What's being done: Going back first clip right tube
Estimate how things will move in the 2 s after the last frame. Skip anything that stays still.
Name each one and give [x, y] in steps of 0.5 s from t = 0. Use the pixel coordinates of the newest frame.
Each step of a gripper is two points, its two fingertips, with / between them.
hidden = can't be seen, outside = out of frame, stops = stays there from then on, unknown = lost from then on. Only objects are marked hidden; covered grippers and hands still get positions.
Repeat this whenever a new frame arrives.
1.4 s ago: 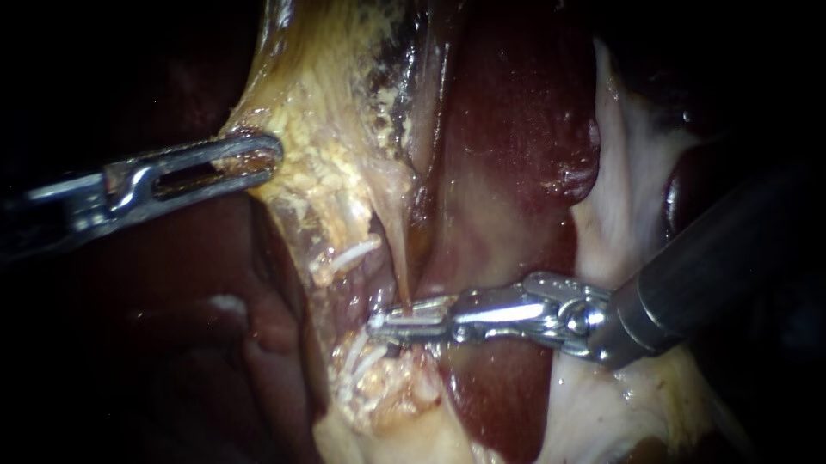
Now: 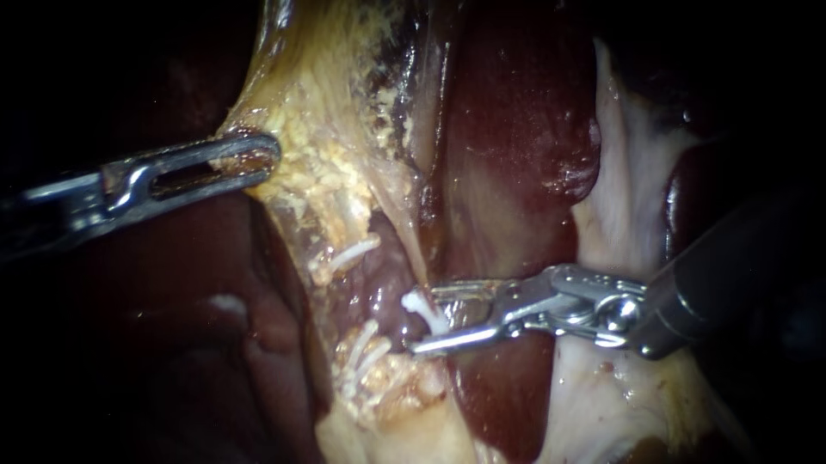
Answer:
white surgical clip: [425, 312] [414, 318] [410, 322] stops
right gripper: [412, 348]/[430, 293] [384, 352]/[399, 297] [403, 347]/[410, 287] [464, 323]/[463, 251] [486, 312]/[481, 232]

